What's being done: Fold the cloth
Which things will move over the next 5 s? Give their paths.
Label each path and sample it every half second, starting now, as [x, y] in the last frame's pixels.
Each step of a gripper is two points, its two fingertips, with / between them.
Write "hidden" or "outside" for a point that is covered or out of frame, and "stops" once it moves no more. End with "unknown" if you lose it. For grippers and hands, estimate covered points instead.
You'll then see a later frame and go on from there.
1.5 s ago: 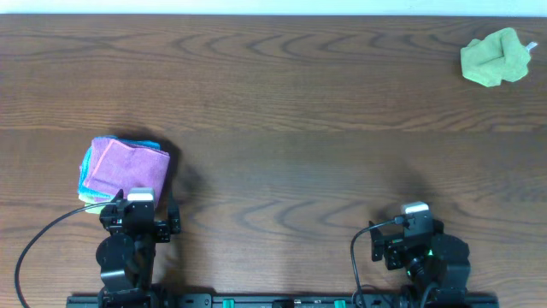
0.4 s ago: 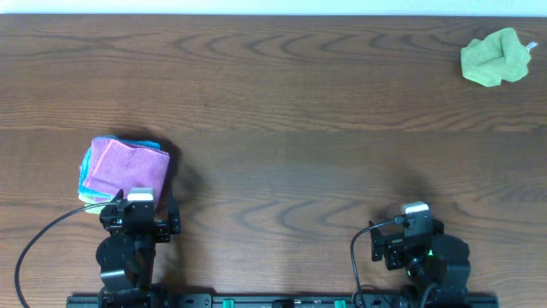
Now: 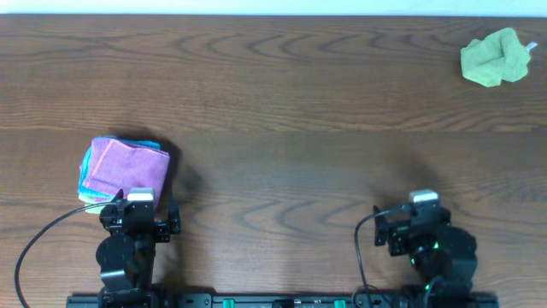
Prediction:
light green cloth: [495, 57] [495, 57] [495, 57] [495, 57] [495, 57] [495, 57] [495, 57] [495, 57] [492, 57] [488, 57] [478, 55]
robot's right gripper: [376, 207]/[420, 200] [405, 150]/[456, 153] [437, 90]/[489, 103] [496, 59]/outside [502, 73]/outside [515, 36]/outside [521, 42]/outside [490, 60]/[519, 84] [486, 63]/[509, 83] [490, 75]/[495, 79] [486, 59]/[486, 59]

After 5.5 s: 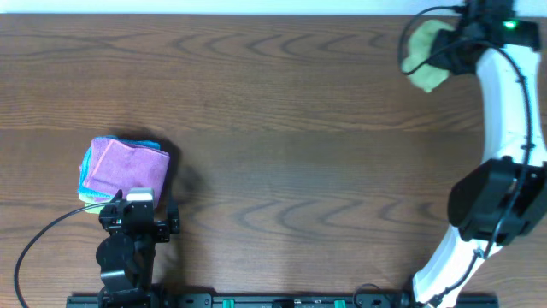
light green cloth: [431, 55] [357, 89] [362, 104] [336, 112] [309, 119] [298, 122] stops
robot's right gripper: [434, 61]/[434, 61] [367, 91]/[367, 91] [376, 116]/[376, 116] [344, 150]/[344, 150] [301, 133]/[304, 133] [312, 122]/[349, 123] [302, 163]/[338, 143] [296, 176]/[318, 143] [283, 166]/[299, 136] [284, 157]/[296, 135] [294, 151]/[309, 127]

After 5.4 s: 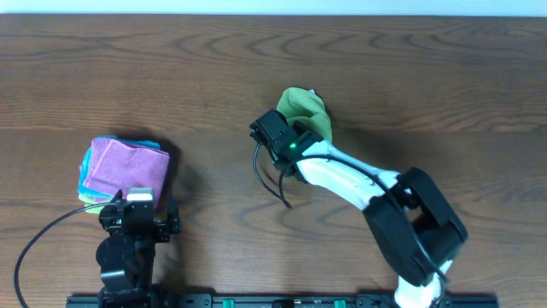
light green cloth: [303, 121] [303, 121] [309, 119] [339, 139] [363, 147] [382, 147] stops
robot's left gripper: [123, 191]/[168, 191] [123, 191]/[168, 191] [125, 191]/[171, 191] [140, 192]/[180, 189] [156, 193]/[191, 190] [167, 194]/[198, 191] [177, 189]/[202, 178] [246, 157]/[279, 148] [298, 162]/[331, 153] [328, 179]/[357, 155] [334, 199]/[356, 171]
robot's right gripper: [293, 154]/[305, 134] [303, 138]/[303, 138] [315, 118]/[315, 118] [377, 123]/[377, 123] [426, 131]/[429, 131] [416, 132]/[446, 141] [438, 131]/[469, 150] [452, 139]/[479, 165] [473, 136]/[492, 166] [473, 128]/[491, 156] [468, 144]/[481, 171]

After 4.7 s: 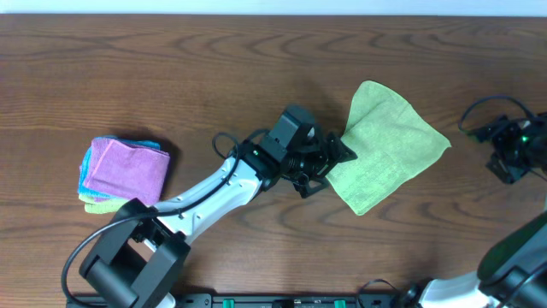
light green cloth: [382, 147] [382, 147] [382, 147] [382, 147] [382, 147] [382, 147] [383, 145] [385, 142] [384, 142] [379, 140] [351, 131]
robot's left gripper: [329, 183]/[355, 157] [336, 207]/[358, 178] [342, 203]/[362, 176] [344, 210]/[364, 183] [350, 210]/[369, 181] [356, 207]/[373, 182] [364, 196]/[365, 196] [351, 184]/[352, 184] [352, 186]/[352, 186] [338, 180]/[339, 179] [303, 151]/[303, 151]
robot's right gripper: [470, 135]/[487, 163] [465, 144]/[478, 171] [462, 142]/[473, 168] [455, 135]/[467, 159] [454, 135]/[467, 159] [455, 135]/[468, 160] [456, 137]/[469, 161] [450, 139]/[464, 163] [432, 138]/[442, 156] [430, 150]/[430, 150] [382, 147]/[382, 147]

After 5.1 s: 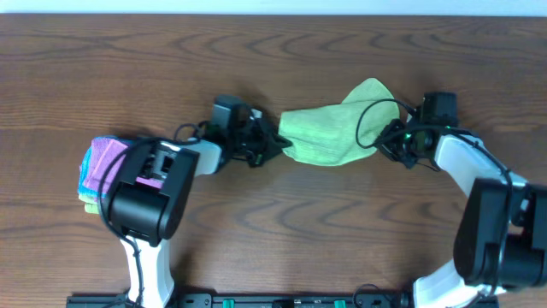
light green cloth: [344, 128] [329, 131] [324, 136] [319, 147] [315, 181] [315, 201] [318, 214] [323, 232] [323, 224] [323, 214] [324, 191]
robot's left gripper: [288, 143]/[288, 143] [273, 148]/[273, 148] [268, 141]/[269, 140] [264, 148]/[264, 148] [243, 197]/[244, 197] [239, 209]/[240, 208] [244, 222]/[244, 222] [242, 219]/[243, 218] [239, 217]/[239, 216] [241, 198]/[242, 198] [251, 168]/[252, 168]
robot's right gripper: [374, 143]/[374, 143] [355, 142]/[355, 142] [359, 135]/[359, 135] [373, 151]/[373, 151] [385, 190]/[385, 190] [379, 203]/[379, 203] [390, 218]/[390, 218] [396, 224]/[396, 224] [402, 221]/[402, 221] [401, 193]/[401, 193] [393, 153]/[393, 153]

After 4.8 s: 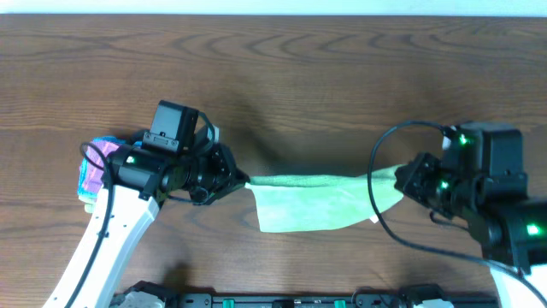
light green cloth: [324, 200] [325, 178] [322, 165] [320, 154] [315, 145] [314, 142] stops
robot's left gripper: [247, 180]/[248, 180] [256, 149]/[257, 148] [253, 133]/[253, 132] [250, 115]/[250, 115] [243, 104]/[243, 103] [220, 94]/[244, 79] [201, 138]/[227, 122] [216, 187]/[234, 165] [241, 201]/[254, 176] [248, 196]/[260, 171] [263, 193]/[274, 169]
robot's right gripper: [398, 171]/[398, 171] [379, 126]/[379, 126] [362, 103]/[362, 103] [355, 86]/[355, 86] [348, 77]/[355, 79] [326, 72]/[361, 77] [364, 113]/[401, 133] [384, 157]/[418, 182] [370, 162]/[397, 182] [365, 162]/[390, 184] [367, 161]/[392, 183]

